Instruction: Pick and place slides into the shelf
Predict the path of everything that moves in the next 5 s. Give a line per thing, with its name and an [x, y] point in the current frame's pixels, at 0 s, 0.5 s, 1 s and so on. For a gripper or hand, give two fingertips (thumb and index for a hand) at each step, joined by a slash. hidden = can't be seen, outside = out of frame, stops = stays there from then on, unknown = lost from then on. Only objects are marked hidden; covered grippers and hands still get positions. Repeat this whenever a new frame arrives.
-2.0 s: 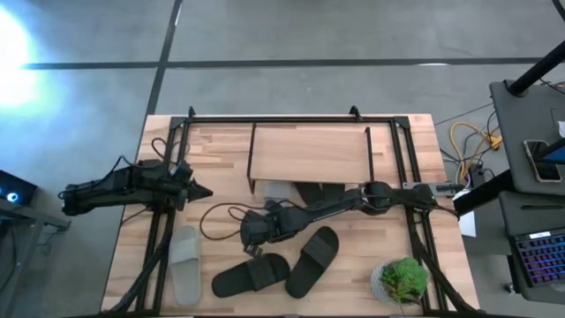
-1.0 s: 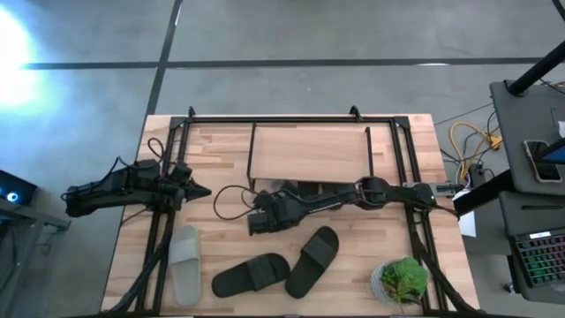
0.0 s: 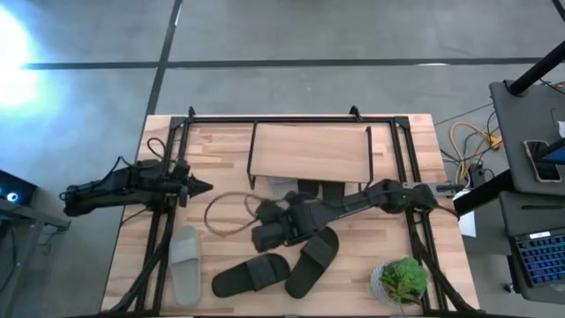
robot's left gripper: [213, 188]/[213, 188] [218, 207]/[218, 207] [227, 228]/[227, 228] [258, 234]/[258, 234] [269, 202]/[269, 202] [263, 211]/[263, 211] [249, 198]/[249, 198] [235, 225]/[235, 225] [195, 254]/[195, 254] [176, 261]/[176, 261] [174, 260]/[178, 269]
robot's right gripper: [268, 215]/[268, 215] [272, 226]/[272, 226] [292, 236]/[292, 236] [306, 243]/[306, 243] [319, 265]/[319, 265] [332, 281]/[332, 281] [321, 283]/[321, 283] [303, 284]/[303, 284] [306, 268]/[306, 268] [312, 262]/[312, 262] [315, 257]/[319, 250]

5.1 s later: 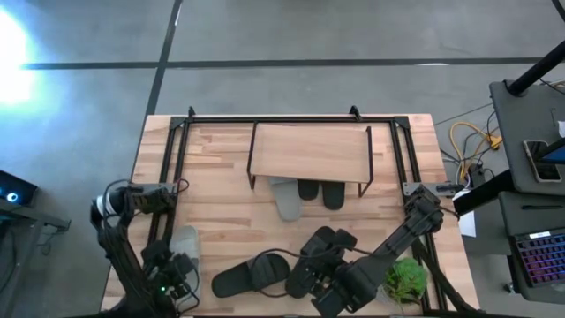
light gray slide: [185, 265] [185, 260] [201, 248] [229, 241] [249, 238] [266, 231] [272, 223] [271, 218] stops
light gray slide: [283, 189] [283, 189] [283, 189] [283, 189] [283, 189] [289, 185] [293, 180] stops
robot's left gripper: [174, 256]/[179, 265] [176, 243]/[179, 247] [192, 229]/[192, 230] [236, 221]/[236, 221] [259, 220]/[259, 220] [267, 213]/[267, 213] [269, 201]/[269, 201] [264, 198]/[267, 204] [261, 209]/[264, 218] [255, 237]/[255, 238] [247, 231]/[247, 231]
robot's right gripper: [316, 257]/[321, 248] [319, 256]/[324, 248] [316, 237]/[319, 234] [317, 220]/[320, 219] [318, 220]/[320, 219] [318, 221]/[320, 219] [320, 223]/[323, 222] [323, 231]/[328, 227] [325, 242]/[335, 234] [331, 251]/[331, 251] [320, 255]/[320, 255]

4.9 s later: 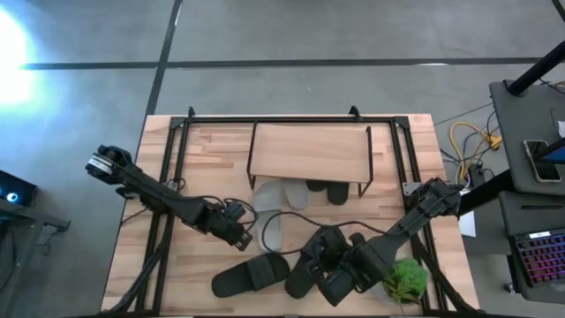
light gray slide: [268, 216] [268, 216] [272, 212] [276, 208] [276, 208] [276, 208] [276, 208] [276, 206] [275, 196] [274, 186] [273, 180]
robot's left gripper: [246, 231]/[246, 231] [257, 222]/[257, 222] [261, 209]/[261, 209] [244, 198]/[244, 199] [246, 175]/[247, 175] [244, 168]/[244, 168] [257, 174]/[257, 174] [258, 178]/[259, 178] [258, 179]/[259, 179] [259, 181]/[259, 181] [259, 186]/[259, 186]
robot's right gripper: [323, 253]/[323, 253] [310, 253]/[310, 253] [311, 252]/[311, 252] [308, 253]/[308, 252] [295, 253]/[295, 253] [292, 251]/[292, 250] [291, 252]/[291, 252] [285, 257]/[285, 257] [283, 242]/[284, 242] [277, 223]/[277, 223] [265, 211]/[265, 211]

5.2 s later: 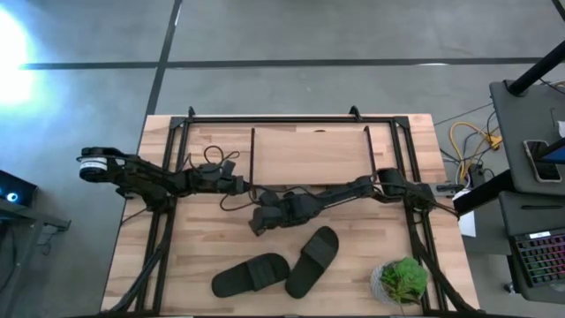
robot's left gripper: [259, 186]/[259, 186] [259, 185]/[260, 185] [260, 190]/[260, 190] [259, 190]/[259, 190] [257, 192]/[257, 192] [245, 181]/[246, 181] [254, 169]/[255, 169] [257, 164]/[257, 164] [257, 164]/[257, 164] [248, 161]/[248, 161] [229, 167]/[229, 167]
robot's right gripper: [264, 212]/[264, 212] [267, 227]/[267, 227] [264, 213]/[264, 213] [256, 212]/[256, 212] [282, 240]/[282, 240] [272, 235]/[272, 235] [273, 232]/[273, 232] [275, 233]/[275, 233] [275, 235]/[276, 235] [288, 237]/[288, 237] [272, 235]/[272, 234]

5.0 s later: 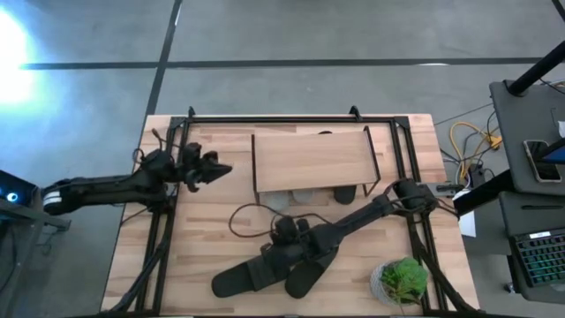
robot's left gripper: [229, 168]/[228, 168] [222, 177]/[221, 178] [225, 181]/[224, 181] [225, 181]/[224, 181] [225, 181]/[224, 181] [225, 181]/[224, 181] [226, 183]/[226, 184] [226, 182]/[226, 183] [228, 180]/[228, 180] [232, 182]/[232, 182] [233, 183]/[232, 183]
robot's right gripper: [270, 234]/[271, 233] [278, 219]/[279, 219] [277, 208]/[277, 208] [272, 217]/[272, 217] [317, 229]/[317, 229] [316, 215]/[316, 215] [306, 201]/[306, 201] [301, 205]/[302, 205] [314, 212]/[314, 212] [320, 134]/[321, 134] [335, 88]/[335, 88]

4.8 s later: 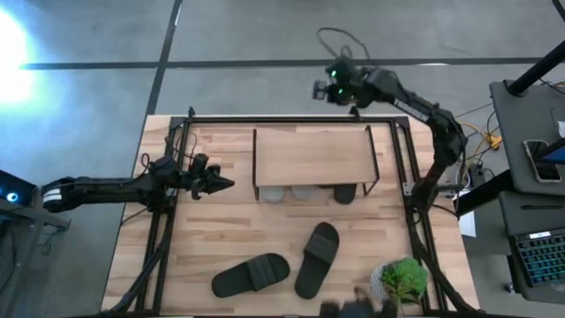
black slide: [324, 160] [324, 160] [324, 160] [324, 160] [324, 162] [324, 165] [324, 167] [324, 167] [324, 168] [322, 172] [321, 174]
operator's hand: outside [346, 297]/[365, 294] [347, 288]/[365, 282] [347, 289]/[365, 282] [342, 309]/[358, 299] outside outside outside [335, 311]/[352, 299] outside outside
robot's left gripper: [233, 183]/[232, 183] [234, 173]/[234, 173] [238, 179]/[238, 179] [233, 202]/[233, 202] [234, 201]/[234, 201] [234, 200]/[234, 200] [236, 197]/[236, 197] stops
robot's right gripper: [327, 100]/[328, 100] [323, 98]/[323, 98] [324, 115]/[324, 115] [327, 114]/[327, 114] [323, 136]/[324, 136] [322, 140]/[322, 140] [324, 136]/[324, 136] [327, 125]/[327, 125] [321, 135]/[321, 135] [328, 145]/[328, 145] [320, 106]/[321, 106]

